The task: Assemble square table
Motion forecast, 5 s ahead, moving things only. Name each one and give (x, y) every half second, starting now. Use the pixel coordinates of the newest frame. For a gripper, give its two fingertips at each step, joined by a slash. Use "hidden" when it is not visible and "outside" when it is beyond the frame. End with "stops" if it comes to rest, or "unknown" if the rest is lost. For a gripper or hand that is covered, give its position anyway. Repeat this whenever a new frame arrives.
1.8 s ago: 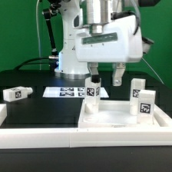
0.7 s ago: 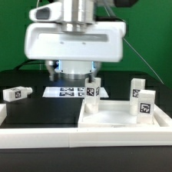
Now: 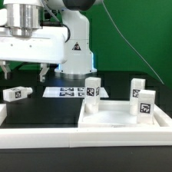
white table leg: (17, 94) (17, 94) (17, 94) (17, 94) (17, 94) (17, 94) (17, 94) (17, 94) (17, 94) (17, 93) (24, 84)
gripper: (12, 80)/(37, 82) outside/(20, 81) outside/(14, 84) outside/(7, 86) outside/(12, 86) outside/(11, 89) outside/(13, 89) outside/(14, 94) (2, 94)/(17, 98) (6, 95)/(13, 97) (8, 89)/(16, 90)

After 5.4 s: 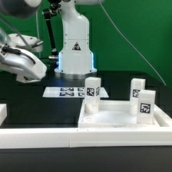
white table leg: (30, 76) (27, 81) (45, 75) (53, 80) (59, 83) (71, 84) (90, 82) (92, 84) (91, 87) (87, 89) (87, 90)
gripper: (20, 76)/(28, 78) (17, 81)/(25, 83) (36, 72)/(46, 73) (44, 74)/(55, 75) (50, 73)/(62, 74) (65, 72)/(77, 73) (88, 69)/(102, 69) (84, 72)/(98, 73) (85, 73)/(99, 75) (85, 75)/(99, 77) (86, 76)/(101, 76)

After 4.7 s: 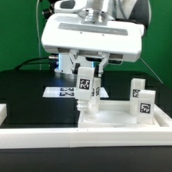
white table leg: (84, 88) (89, 92) (90, 94) (91, 99) (92, 102) (93, 103) stops
gripper: (82, 74)/(96, 75) (80, 78)/(95, 78) (82, 79)/(97, 80) (83, 86)/(98, 87) (86, 92)/(100, 93) (86, 94)/(104, 94) (79, 94)/(110, 95) (77, 81)/(110, 81) (76, 89)/(109, 89) (81, 93)/(112, 91) (79, 93)/(110, 92)

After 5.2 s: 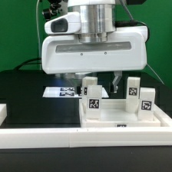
white table leg: (94, 104) (95, 104) (96, 104) (97, 103) stops
gripper: (79, 94)/(111, 92) (88, 93)/(102, 93) (90, 93)/(103, 93) (92, 93)/(103, 94) (95, 92)/(102, 95) (94, 91)/(112, 95) (85, 92)/(116, 93) (83, 94)/(115, 92) (86, 95)/(111, 92) (91, 94)/(105, 93) (90, 93)/(103, 94)

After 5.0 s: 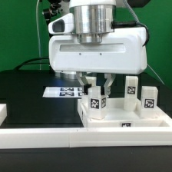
gripper: (90, 93)/(103, 94) (92, 93)/(100, 95) (94, 93)/(100, 95) (89, 93)/(111, 97) (87, 94)/(117, 96) (85, 95)/(117, 95) (85, 96)/(111, 94) (91, 96)/(105, 95) (91, 95)/(104, 96) (95, 94)/(104, 97) (96, 94)/(104, 98)

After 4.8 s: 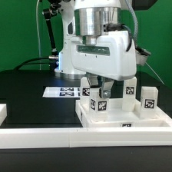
gripper: (96, 94)/(103, 97) (92, 93)/(108, 99) (88, 95)/(117, 97) (85, 97)/(117, 96) (87, 98)/(111, 96) (92, 97)/(106, 96) (92, 96)/(105, 97) (94, 95)/(103, 98) (90, 95)/(108, 100) (89, 96)/(119, 98) (85, 98)/(116, 96)

